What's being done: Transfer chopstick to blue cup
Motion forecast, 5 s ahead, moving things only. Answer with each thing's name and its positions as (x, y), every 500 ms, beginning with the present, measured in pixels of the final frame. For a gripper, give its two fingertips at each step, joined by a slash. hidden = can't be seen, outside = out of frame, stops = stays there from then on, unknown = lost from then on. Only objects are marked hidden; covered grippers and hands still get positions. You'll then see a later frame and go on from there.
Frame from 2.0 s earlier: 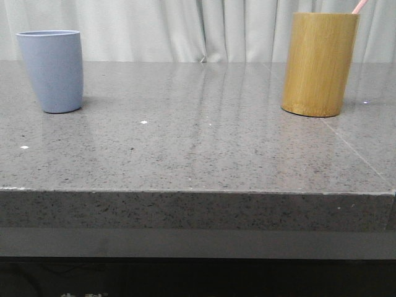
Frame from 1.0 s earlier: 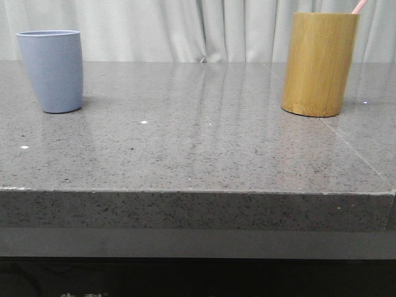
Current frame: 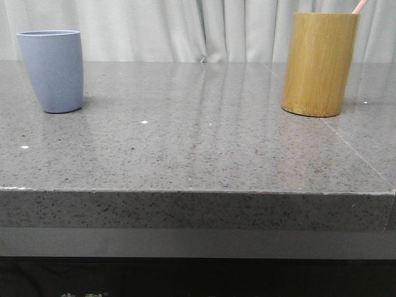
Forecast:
blue cup: (54, 71) (54, 71) (54, 71) (54, 71) (54, 71) (54, 71) (54, 71) (76, 59) (186, 43) (199, 58) (209, 71)
black gripper: outside outside outside outside outside (8, 38)/(59, 40) (23, 53)/(37, 51) (46, 39)/(56, 38) (158, 24)/(169, 22) (173, 40)/(184, 39) (185, 47)/(198, 45)

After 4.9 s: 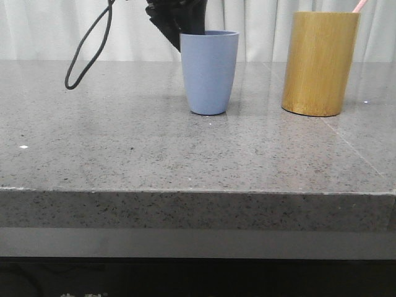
pink chopstick: (344, 29) (344, 29) (344, 29) (345, 29) (351, 18) hidden hidden (222, 11) (227, 21) (232, 30) (232, 30)
black gripper: (185, 54)/(196, 52) (184, 16)/(206, 16) outside outside outside outside outside outside outside outside outside

